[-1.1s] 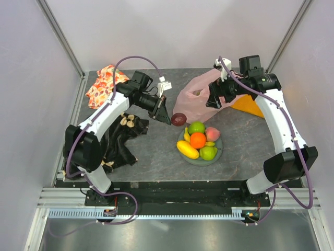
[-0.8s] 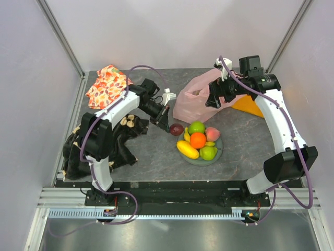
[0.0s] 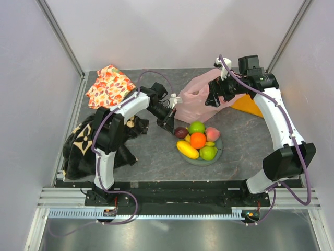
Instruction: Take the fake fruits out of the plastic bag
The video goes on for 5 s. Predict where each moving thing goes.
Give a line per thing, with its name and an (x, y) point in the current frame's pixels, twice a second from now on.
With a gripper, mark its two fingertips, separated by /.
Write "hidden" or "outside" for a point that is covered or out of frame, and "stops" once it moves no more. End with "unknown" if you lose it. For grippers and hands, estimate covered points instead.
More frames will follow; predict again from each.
green grape bunch: hidden hidden hidden hidden (202, 97) (202, 97) (204, 100) (204, 104) (202, 104) (199, 104) (195, 105)
pink plastic bag: (204, 96) (204, 96) (205, 96) (205, 96) (205, 96) (206, 96) (205, 98) (204, 100) (201, 102) (198, 102) (196, 101)
robot's left gripper: (175, 134)/(175, 134) (176, 141)/(176, 141) (177, 140)/(179, 141) (174, 139)/(180, 141) (165, 126)/(173, 129) (172, 91)/(181, 97) (185, 104)/(196, 108) (181, 113)/(181, 113) stops
robot's right gripper: (206, 103)/(218, 95) (206, 103)/(217, 95) (205, 103)/(217, 96) (205, 104)/(216, 97) (210, 96)/(223, 89) (217, 94)/(230, 90) (202, 112)/(214, 106) (213, 123)/(227, 118) (203, 105)/(215, 100) (199, 109)/(209, 105) (197, 109)/(200, 108)

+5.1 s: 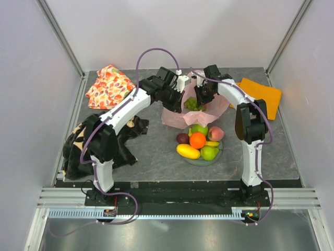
green grape bunch: (195, 105) (197, 91) (202, 111) (202, 126) (206, 123) (205, 127) (206, 131) stops
pink plastic bag: (196, 100) (199, 93) (200, 91) stops
robot's left gripper: (181, 112)/(181, 112) (180, 97)/(180, 97) (173, 86)/(182, 91) (156, 76)/(168, 82) (153, 77)/(165, 83) (151, 79)/(163, 86) (151, 80)/(163, 87) (151, 80)/(163, 87) (151, 80)/(164, 88) (137, 77)/(153, 87) (118, 91)/(134, 96)
robot's right gripper: (198, 106)/(199, 106) (205, 89)/(205, 89) (214, 99)/(214, 99) (211, 122)/(211, 122) (215, 123)/(215, 123) (214, 127)/(214, 127) (214, 136)/(215, 136) (210, 140)/(219, 138) (210, 132)/(225, 127) (223, 82)/(243, 76) (232, 80)/(253, 78)

